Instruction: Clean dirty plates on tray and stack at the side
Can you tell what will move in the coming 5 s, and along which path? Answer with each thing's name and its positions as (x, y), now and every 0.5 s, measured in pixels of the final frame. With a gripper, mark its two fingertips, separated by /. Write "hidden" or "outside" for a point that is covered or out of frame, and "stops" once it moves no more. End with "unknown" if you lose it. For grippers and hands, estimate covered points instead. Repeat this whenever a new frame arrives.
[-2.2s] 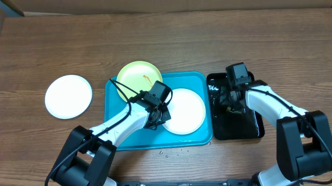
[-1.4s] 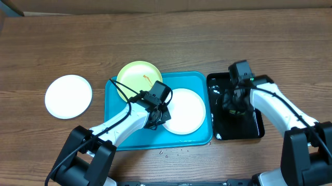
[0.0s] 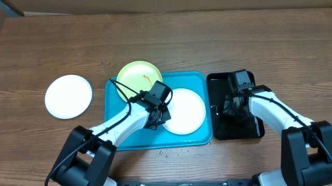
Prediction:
white plate: (184, 111) (183, 112) (171, 111) (166, 104) (172, 96) (174, 93) (176, 91) (144, 85) (103, 79) (83, 81) (75, 89)
robot's left gripper: (161, 119)/(161, 119) (160, 119)/(160, 119) (148, 115)/(148, 115) (142, 106)/(143, 106) (152, 95)/(152, 95) (156, 89)/(156, 89) (162, 91)/(162, 91) (164, 91)/(164, 91) (94, 84)/(94, 84) (45, 106)/(45, 106) (49, 112)/(50, 111)
robot's right gripper: (234, 110)/(234, 110) (231, 92)/(242, 94) (245, 94)/(258, 97) (249, 92)/(268, 99) (245, 90)/(271, 99) (245, 87)/(270, 97) stops

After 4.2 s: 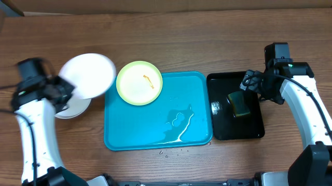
white plate: (87, 76) (80, 84) (72, 92) (68, 96) stops
yellow-green plate: (139, 83) (139, 83) (139, 83) (139, 83) (139, 83) (139, 83) (141, 83) (146, 85) (153, 91) (161, 98) (161, 98)
robot's left gripper: (65, 94)/(65, 94) (46, 109)/(46, 109) (45, 117)/(54, 102) (78, 100)/(88, 88) (112, 102)/(124, 96) (123, 99)/(129, 96) (122, 98)/(129, 94) (125, 105)/(127, 104) (134, 111)/(135, 111) (144, 118)/(150, 117) (134, 103)/(147, 102)

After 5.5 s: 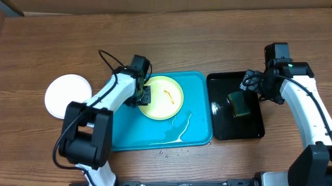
yellow-green plate: (161, 98) (165, 110) (171, 105) (176, 103) (180, 103) (181, 103) (181, 103) (181, 103) (181, 103) (179, 102) (177, 99)
robot's left gripper: (136, 102)/(143, 102) (143, 113)/(143, 113) (150, 112)/(153, 111) (152, 112)/(157, 111) (158, 110)/(161, 110) (159, 110)/(160, 110) (154, 109)/(162, 106) (153, 108)/(162, 105) (154, 108)/(160, 106) (153, 108)/(160, 105) (155, 108)/(155, 108)
robot's right gripper: (245, 87)/(270, 96) (245, 87)/(270, 96) (245, 86)/(270, 96) (235, 89)/(255, 98) (229, 104)/(251, 110) (225, 117)/(238, 121) (228, 101)/(247, 104) (232, 109)/(247, 112) (226, 112)/(250, 117) (227, 97)/(249, 103) (224, 98)/(239, 101)

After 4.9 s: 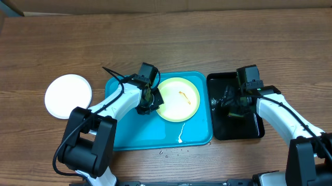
yellow-green plate: (177, 100) (175, 98) (173, 98) (171, 98) stops
green and yellow sponge: (237, 105) (235, 106) (232, 107) (228, 108) (228, 108) (228, 108) (229, 108) (231, 105) (231, 108) stops
robot's left gripper: (155, 108)/(155, 108) (154, 109)/(154, 109) (151, 109)/(151, 109) (146, 111)/(151, 108) stops
robot's right gripper: (226, 97)/(242, 101) (222, 100)/(236, 102) (214, 104)/(230, 104) (217, 99)/(235, 100) (217, 101)/(235, 101) (224, 101)/(231, 102) (224, 106)/(235, 107) (232, 108)/(233, 108) (229, 105)/(236, 106) (223, 111)/(241, 112) (221, 110)/(242, 112)

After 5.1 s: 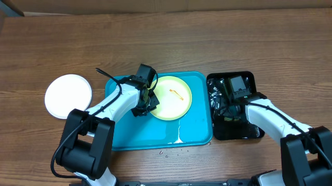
green and yellow sponge: (230, 110) (228, 108) (229, 108) (229, 107) (230, 106) (230, 106) (231, 107) (230, 106) (230, 107) (233, 105) (216, 100)
robot's right gripper: (220, 108)/(242, 110) (226, 103)/(234, 104) (225, 95)/(234, 96) (225, 96)/(233, 97) (224, 95)/(235, 96) (221, 100)/(244, 103) (233, 113)/(233, 113) (224, 103)/(247, 106) (229, 106)/(230, 106) (234, 102)/(234, 102) (232, 102)/(232, 102)

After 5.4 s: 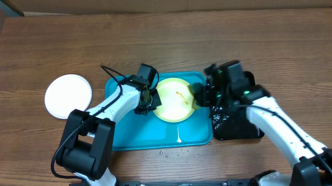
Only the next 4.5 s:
yellow-green plate: (174, 100) (179, 103) (180, 105) (182, 106) stops
green and yellow sponge: (197, 96) (191, 101) (192, 103) (193, 104) (187, 105) (189, 104) (195, 101) (194, 105) (185, 109) (198, 99)
robot's left gripper: (153, 107)/(153, 107) (159, 110)/(162, 109) stops
robot's right gripper: (196, 97)/(196, 97) (191, 99)/(191, 99) (194, 101)/(194, 101) (194, 106)/(194, 106) (188, 107)/(189, 107) (186, 97)/(187, 97) (197, 104)/(197, 104) (193, 107)/(193, 107) (185, 111)/(185, 111) (193, 100)/(193, 100)

